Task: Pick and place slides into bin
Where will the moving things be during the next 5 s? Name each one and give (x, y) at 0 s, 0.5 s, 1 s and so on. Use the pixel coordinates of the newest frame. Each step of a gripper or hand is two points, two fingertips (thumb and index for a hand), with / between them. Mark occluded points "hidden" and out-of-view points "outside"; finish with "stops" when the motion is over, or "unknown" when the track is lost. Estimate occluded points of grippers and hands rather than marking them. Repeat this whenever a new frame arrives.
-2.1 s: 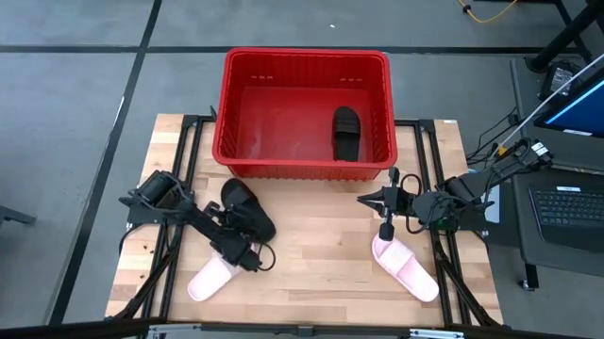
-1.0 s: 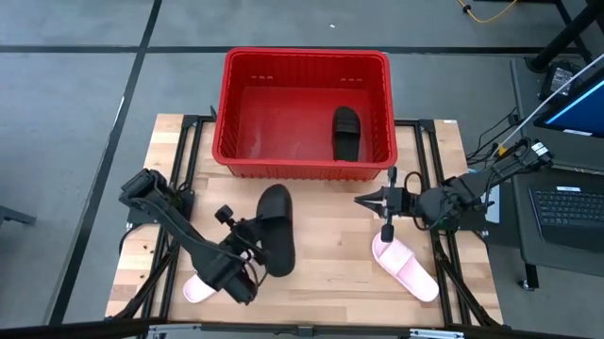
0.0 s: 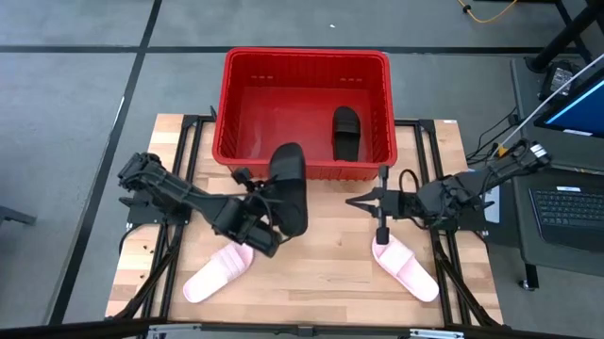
black slide sandal: (288, 189) (289, 184) (289, 184) (290, 186) (291, 188) (293, 190) (294, 185) (296, 177) (297, 169) (300, 144) (306, 109)
robot's left gripper: (277, 176)/(277, 176) (278, 168)/(279, 168) (279, 168)/(279, 168) (279, 171)/(279, 171) (280, 176)/(280, 176) (281, 176)/(281, 177) (283, 179)/(284, 180) (282, 177)/(284, 180) (260, 171)/(264, 177) (231, 153)/(236, 160) (228, 155)/(232, 162)
robot's right gripper: (345, 202)/(345, 201) (313, 200)/(314, 195) (293, 190)/(295, 179) (294, 181)/(296, 171) (298, 182)/(300, 171) (297, 178)/(299, 168) (301, 172)/(302, 169) (301, 169)/(301, 168) (304, 152)/(304, 151) (305, 122)/(305, 121) (312, 88)/(313, 86)

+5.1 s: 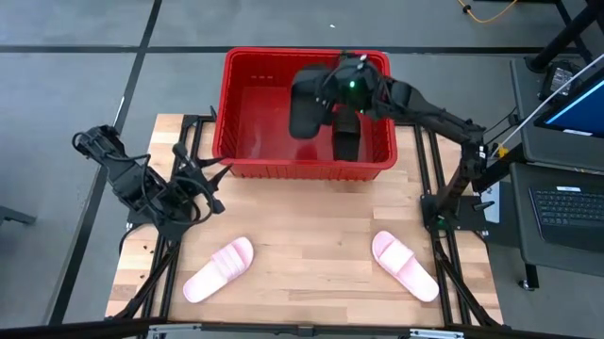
black slide sandal: (308, 102) (309, 95) (313, 107) (316, 118) (316, 124) (315, 128) (318, 130) stops
robot's right gripper: (316, 79)/(316, 78) (314, 76)/(314, 75) (318, 90)/(318, 89) (321, 102)/(322, 101) (321, 107)/(321, 106) (319, 113)/(319, 112) (322, 113)/(322, 112) (323, 118)/(323, 117) (324, 123)/(324, 122) (324, 126)/(325, 125) (325, 129)/(326, 124)

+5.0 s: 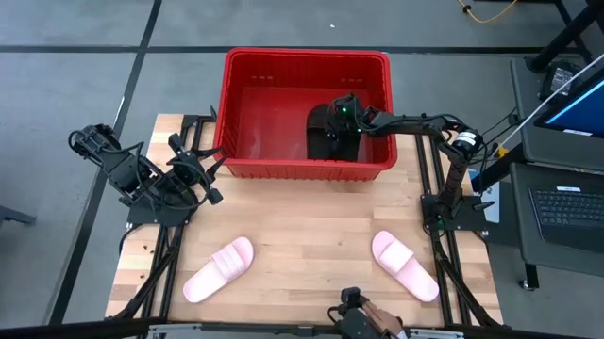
hand on the right: (362, 307)/(368, 301) (362, 313)/(368, 308) (362, 320)/(368, 315) (371, 326)/(376, 320) outside outside outside outside outside outside outside
robot's left gripper: (224, 148)/(228, 154) (225, 150)/(229, 156) (226, 152)/(230, 158) (228, 156)/(232, 163) (229, 157)/(233, 163) (235, 182)/(236, 184) (240, 211)/(240, 212) (248, 246)/(248, 247) (259, 248)/(259, 250) (253, 263)/(251, 271) (233, 259)/(230, 268)
robot's right gripper: (325, 129)/(326, 124) (326, 126)/(326, 121) (325, 133)/(326, 128) (326, 123)/(328, 117) (334, 108)/(336, 104) (339, 140)/(339, 139) (341, 188)/(341, 188) (347, 202)/(347, 202) stops

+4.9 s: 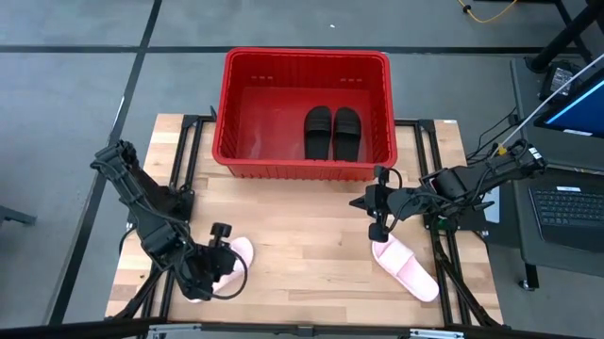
pink slide sandal: (218, 269) (218, 269) (219, 269) (221, 267) (222, 266) (221, 263) (223, 265) (241, 268) (277, 237) (291, 188) (275, 137)
robot's left gripper: (237, 260)/(234, 269) (226, 263)/(222, 271) (221, 267)/(216, 274) (223, 265)/(219, 272) (228, 259)/(226, 266) (225, 259)/(225, 259) (224, 254)/(224, 254) (244, 255)/(244, 255) (275, 224)/(275, 224) (284, 178)/(284, 178) (269, 131)/(269, 131)
robot's right gripper: (350, 205)/(350, 205) (350, 205)/(350, 204) (350, 205)/(350, 203) (350, 205)/(350, 203) (350, 205)/(350, 203) (350, 205)/(350, 203) (350, 205)/(350, 203) (350, 205)/(350, 203) (350, 204)/(350, 204) (345, 202)/(345, 202) (358, 174)/(358, 174)

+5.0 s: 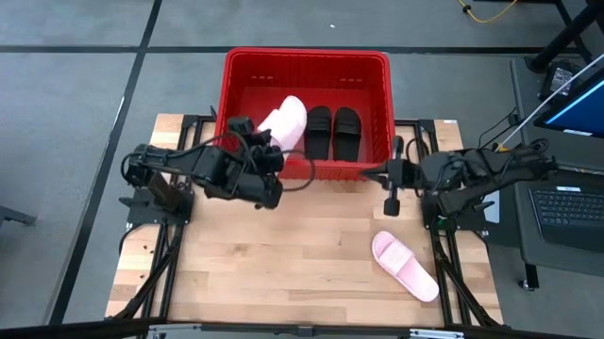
pink slide sandal: (275, 137) (271, 124) (277, 104) (286, 89) (290, 90) (290, 97) (286, 108) (286, 116) (288, 122) (289, 126) (290, 128)
robot's left gripper: (269, 131)/(269, 131) (265, 113)/(265, 113) (269, 99)/(270, 100) (278, 65)/(278, 65) (284, 70)/(284, 70) (282, 77)/(283, 77) (281, 97)/(281, 97) (282, 103)/(282, 103) (285, 107)/(285, 108) (287, 117)/(287, 117) (291, 122)/(291, 122)
robot's right gripper: (358, 174)/(358, 174) (360, 163)/(360, 161) (360, 156)/(360, 155) (362, 139)/(363, 138) (362, 131)/(363, 130) (359, 136)/(360, 135) stops

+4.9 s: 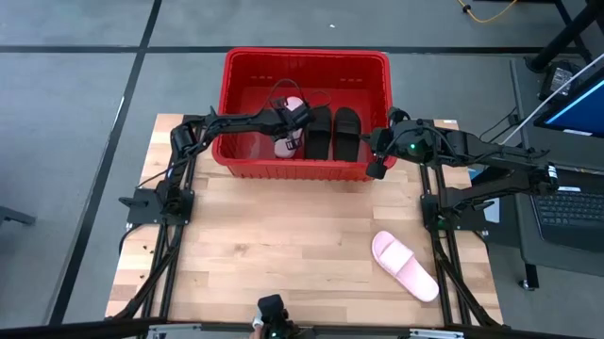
robot's left gripper: (289, 120)/(289, 120) (297, 127)/(297, 127) (297, 127)/(297, 127) (296, 127)/(296, 128) (297, 128)/(298, 131) (299, 126)/(303, 132) (313, 112)/(316, 119) (327, 100)/(327, 102) (337, 127)/(337, 127) (329, 180)/(329, 180) (284, 202)/(284, 202)
robot's right gripper: (359, 137)/(359, 136) (359, 137)/(359, 136) (359, 137)/(359, 136) (359, 137)/(359, 136) (359, 137)/(359, 136) (359, 137)/(360, 136) (360, 137)/(360, 137) (357, 142)/(357, 142) (351, 150)/(351, 149) (353, 170)/(353, 169) (359, 207)/(359, 206)

